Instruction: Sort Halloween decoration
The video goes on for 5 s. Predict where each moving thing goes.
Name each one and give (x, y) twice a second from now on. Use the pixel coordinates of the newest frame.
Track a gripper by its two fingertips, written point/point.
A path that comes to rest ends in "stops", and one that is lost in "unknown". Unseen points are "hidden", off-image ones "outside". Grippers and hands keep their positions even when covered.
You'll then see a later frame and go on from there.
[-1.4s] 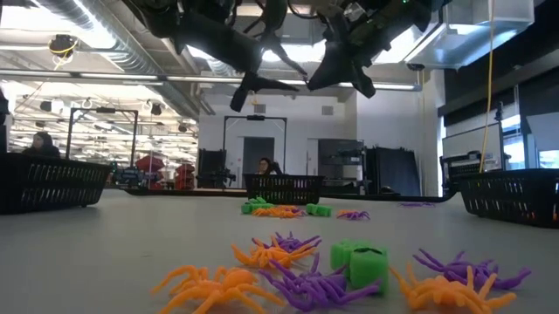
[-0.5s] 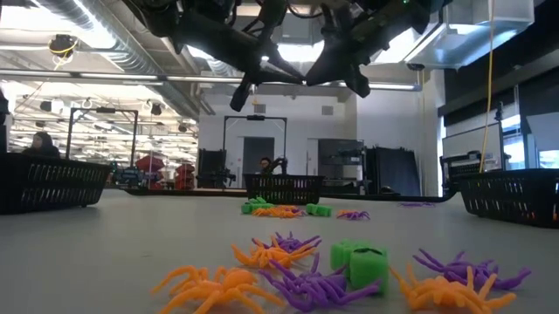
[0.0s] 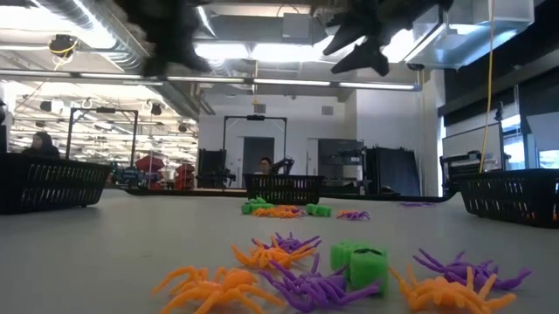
robot's left gripper: (200, 71)/(200, 71) (85, 88)/(87, 85) (99, 104)/(105, 90) (203, 56)/(207, 38) (216, 63)/(218, 46) (221, 57)/(222, 40) (222, 56)/(224, 39) (224, 59)/(226, 44) (238, 64)/(241, 50) (285, 57)/(289, 42) (322, 62)/(327, 48)
robot's right gripper: (325, 54)/(332, 71) (332, 61)/(340, 76) (370, 108)/(381, 116) (397, 168)/(409, 171) (413, 197)/(428, 198) (417, 207)/(429, 208) (422, 202)/(423, 202) (404, 169)/(404, 169) (350, 103)/(351, 103) (328, 76)/(328, 76) (327, 75)/(328, 76)

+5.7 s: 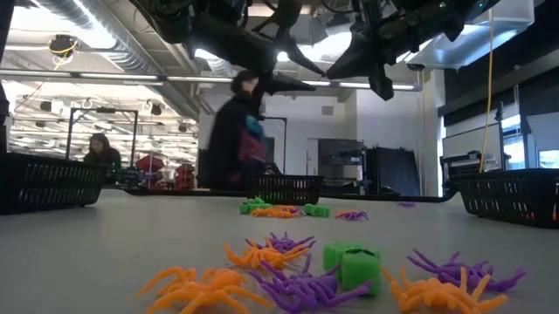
robot's left gripper: (315, 88)/(322, 75) (317, 81)/(323, 68) (320, 78)/(325, 64) (323, 71)/(326, 62) (323, 60)/(323, 60) (251, 45)/(251, 45) (86, 80)/(86, 80) (45, 110)/(51, 98) (200, 51)/(203, 37) (227, 21)/(229, 6) (228, 29)/(229, 15)
robot's right gripper: (327, 74)/(327, 74) (327, 74)/(327, 74) (327, 74)/(327, 74) (327, 74)/(327, 74) (326, 67)/(327, 72) (331, 62)/(333, 72) (331, 68)/(333, 77) (345, 92)/(348, 100) (387, 137)/(392, 140) (395, 184)/(400, 186) (403, 205)/(407, 206)

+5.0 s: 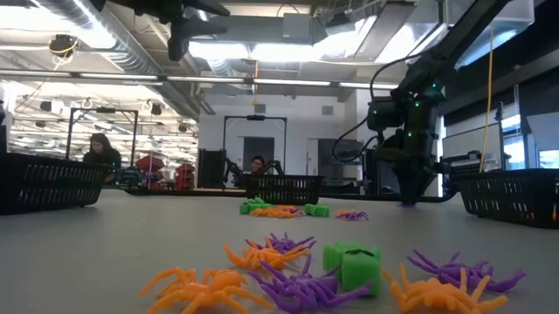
robot's left gripper: (228, 29)/(229, 15) (234, 39)/(237, 25) (234, 36)/(236, 22) (259, 47)/(262, 33) (284, 45)/(287, 30) (285, 56)/(289, 29) (285, 58)/(290, 28) (279, 64)/(282, 44) (275, 60)/(277, 45) (269, 53)/(269, 52) (265, 44)/(265, 44)
robot's right gripper: (403, 205)/(407, 206) (407, 197)/(408, 197) (352, 113)/(352, 113) (307, 39)/(307, 40) (303, 40)/(303, 40) (303, 41)/(303, 41) (277, 38)/(277, 38) (277, 42)/(277, 42) (277, 43)/(277, 43) (274, 29)/(274, 31) (275, 26)/(278, 43)

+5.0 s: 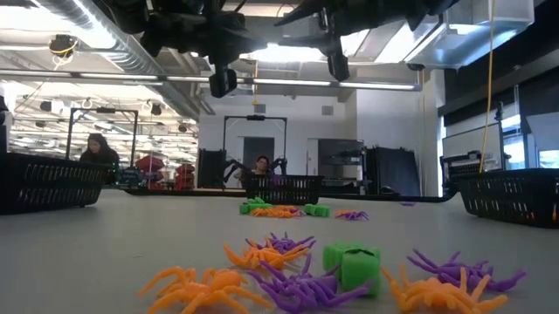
robot's left gripper: (265, 44)/(265, 44) (258, 83)/(258, 80) (271, 153)/(278, 143) (275, 196)/(284, 193) (274, 212)/(281, 211) (275, 195)/(275, 195) (225, 96)/(225, 96) (70, 100)/(67, 94) (80, 109)/(73, 93) outside outside
robot's right gripper: (275, 26)/(278, 43) (278, 30)/(281, 46) (296, 7)/(299, 23) (317, 18)/(321, 32) (320, 27)/(324, 40) (321, 31)/(326, 44) (322, 34)/(327, 46) (322, 36)/(327, 48) (316, 41)/(322, 54) (337, 98)/(344, 110) (327, 157)/(335, 165)

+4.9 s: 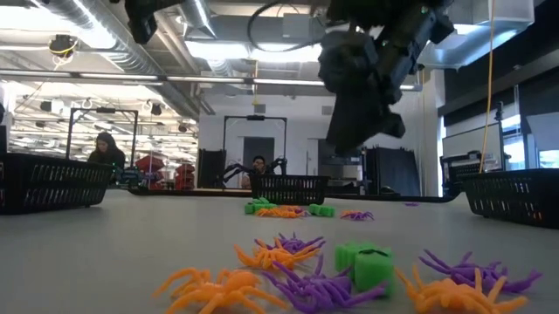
green foam decoration: (321, 210) (321, 210) (306, 177) (290, 144) (278, 116) (282, 113) hidden hidden hidden hidden hidden
robot's right gripper: (327, 147)/(335, 157) (314, 190)/(323, 195) (316, 218)/(324, 219) (307, 193)/(310, 194) (263, 106)/(267, 109) (281, 116)/(284, 118) (286, 116)/(294, 123) (321, 107)/(328, 113) (390, 171)/(401, 174) (406, 184)/(417, 185) (409, 184)/(420, 186)

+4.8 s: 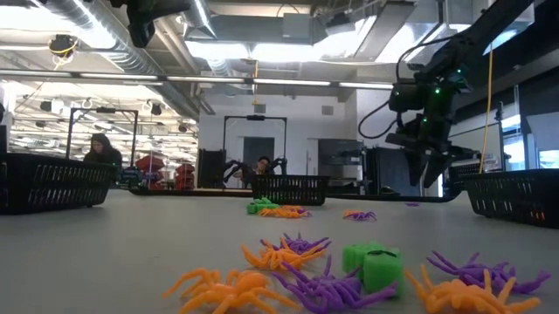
small purple toy spider: (411, 204) (411, 204) (385, 205) (381, 205) (381, 205) (377, 205) (376, 205) (376, 205) (375, 204) (371, 197) (328, 133)
robot's left gripper: (190, 5)/outside (193, 11)/outside (200, 25)/(200, 5) (201, 24)/(200, 4) (200, 24)/(200, 3) (200, 24)/(200, 4) (202, 19)/outside (201, 15)/outside (200, 13)/outside (200, 14)/outside (202, 17)/outside
robot's right gripper: (409, 184)/(421, 186) (409, 201)/(418, 203) (408, 203)/(408, 203) (380, 194)/(385, 197) (377, 210)/(384, 212) (377, 206)/(377, 206) (357, 152)/(357, 152) (369, 191)/(378, 194) (371, 206)/(379, 208) (362, 198)/(364, 198) (332, 138)/(332, 139)

